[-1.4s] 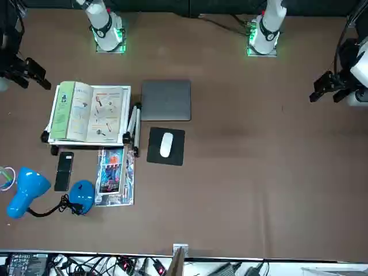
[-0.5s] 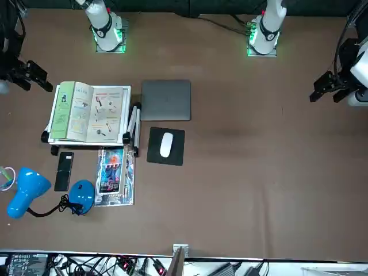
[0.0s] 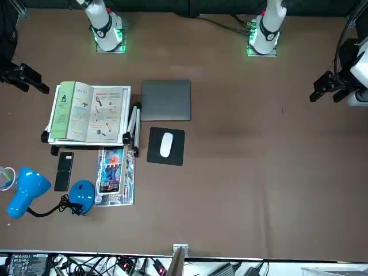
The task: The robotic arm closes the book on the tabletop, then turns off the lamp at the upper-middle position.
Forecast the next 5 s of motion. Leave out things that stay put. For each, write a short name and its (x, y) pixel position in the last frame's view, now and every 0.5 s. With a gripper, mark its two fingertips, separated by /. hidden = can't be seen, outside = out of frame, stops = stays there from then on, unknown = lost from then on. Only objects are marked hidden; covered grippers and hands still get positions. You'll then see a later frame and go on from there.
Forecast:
left gripper: (48, 92)/(27, 90) (42, 98)/(26, 97) (36, 103)/(25, 104) (30, 109)/(24, 112) (38, 116)/(33, 118) (45, 122)/(41, 124) (50, 124)/(47, 126) (57, 126)/(53, 129) (60, 128)/(56, 130) (59, 128)/(56, 130) (57, 126)/(53, 129)

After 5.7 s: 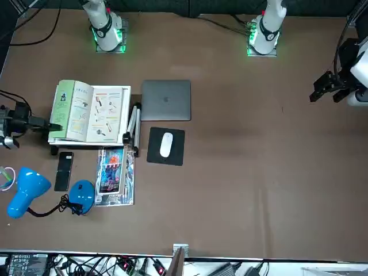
paperback book: (87, 112) (86, 111) (90, 110) (94, 109) (97, 110) (100, 110) (102, 110) stops
left gripper: (62, 127)/(58, 130) (62, 127)/(60, 129) (69, 126)/(67, 128) (77, 124)/(75, 126) (84, 124)/(83, 125) (92, 124)/(90, 125) (99, 124)/(98, 125) (106, 122)/(105, 124) (107, 121)/(106, 124) (104, 120)/(103, 123) (106, 124)/(105, 126)

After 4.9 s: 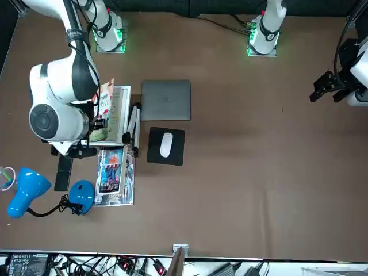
left gripper: (108, 123)/(106, 126) (101, 131)/(99, 125) (92, 141)/(89, 136) (89, 156)/(87, 150) (87, 169)/(86, 164) (89, 173)/(88, 171) (89, 177)/(88, 177) (86, 180)/(84, 180) (82, 185)/(81, 185) (81, 188)/(79, 188) (81, 188)/(79, 188)

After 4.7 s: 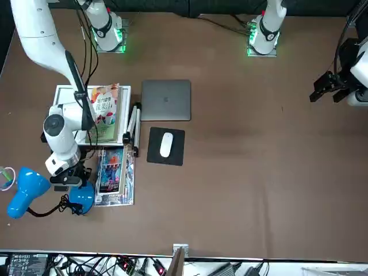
left gripper: (81, 188)/(79, 188) (81, 188)/(79, 188) (81, 188)/(79, 188) (88, 186)/(81, 187) (97, 183)/(83, 186) (95, 182)/(79, 183) (87, 168)/(68, 167) (76, 139)/(57, 138) (65, 117)/(46, 117) (58, 104)/(35, 103) (53, 91)/(30, 89)

